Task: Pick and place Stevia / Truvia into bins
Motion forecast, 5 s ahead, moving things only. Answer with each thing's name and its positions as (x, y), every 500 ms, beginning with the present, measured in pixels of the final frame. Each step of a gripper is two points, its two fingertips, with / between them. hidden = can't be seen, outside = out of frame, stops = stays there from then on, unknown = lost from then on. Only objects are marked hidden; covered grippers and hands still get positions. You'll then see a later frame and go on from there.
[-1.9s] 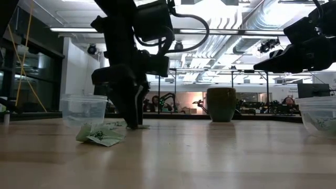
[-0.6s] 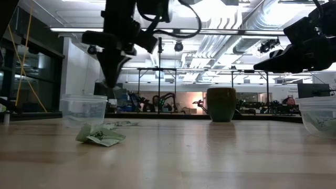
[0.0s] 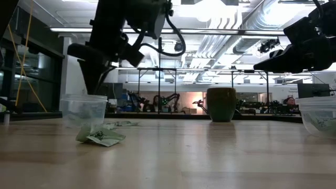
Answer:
green sweetener packet: (87, 109) (80, 115) stops
green sweetener packet: (125, 123) (125, 123) (125, 123) (125, 123) (125, 123) (125, 123) (126, 122) (119, 92) (87, 90) (84, 120) (83, 120)
robot's left gripper: (96, 93)/(93, 96) (132, 98)/(134, 101) (125, 118)/(130, 117) (130, 118)/(136, 118) (131, 118)/(136, 119) (128, 125)/(133, 126) (129, 125)/(129, 125) (119, 92)/(119, 92) (91, 89)/(90, 89) (130, 88)/(126, 89) (119, 117)/(110, 118)

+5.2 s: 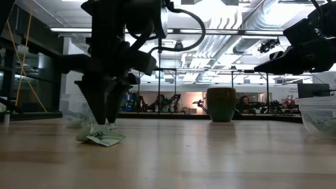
green sweetener packet: (80, 115) (79, 116) (77, 116) (72, 117) stops
green sweetener packet: (106, 127) (106, 127) (105, 127) (107, 129) (111, 128) (116, 127) (118, 128) (122, 123) (127, 96) (91, 81) (78, 109)
clear plastic tub: (84, 111) (83, 111) (81, 111) (76, 111) stops
robot's left gripper: (114, 122)/(105, 125) (116, 121)/(109, 124) (118, 128)/(112, 130) (114, 134)/(108, 136) (130, 116)/(127, 118) (124, 119)/(121, 122) (121, 130)/(117, 133) (120, 132)/(120, 132) (125, 96)/(125, 96) (88, 83)/(87, 83) (85, 84)/(80, 85)

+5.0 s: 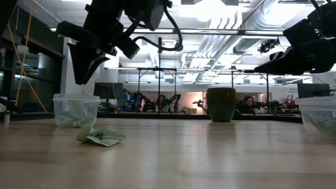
robot's left gripper: (85, 84)/(80, 85) (121, 88)/(114, 86) (121, 100)/(103, 91) (111, 135)/(91, 132) (107, 125)/(92, 126) (131, 102)/(116, 88) (117, 128)/(98, 113) (112, 140)/(91, 124) (105, 139)/(90, 131) (109, 138)/(93, 127) (110, 152)/(93, 140)

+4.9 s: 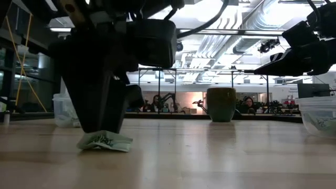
crumpled green sweetener packet: (104, 141) (102, 113) (99, 85) (94, 74) (86, 88) (77, 102) (72, 110) stops
robot's left gripper: (110, 151)/(93, 140) (101, 151)/(99, 150) (92, 80)/(92, 79) (93, 79)/(92, 79) (91, 94)/(87, 94) (140, 52)/(137, 48) (80, 31)/(77, 29) (76, 42)/(74, 41) (76, 36)/(75, 35) (75, 35)/(74, 34) (78, 39)/(72, 37)
robot's right gripper: (256, 72)/(254, 72) (256, 72)/(254, 72) (256, 72)/(254, 72) (256, 72)/(254, 73) (256, 73)/(254, 73) (256, 74)/(254, 74) (256, 74)/(254, 74) (258, 57)/(254, 58) (267, 54)/(262, 56) (262, 44)/(258, 46) (262, 47)/(258, 49)

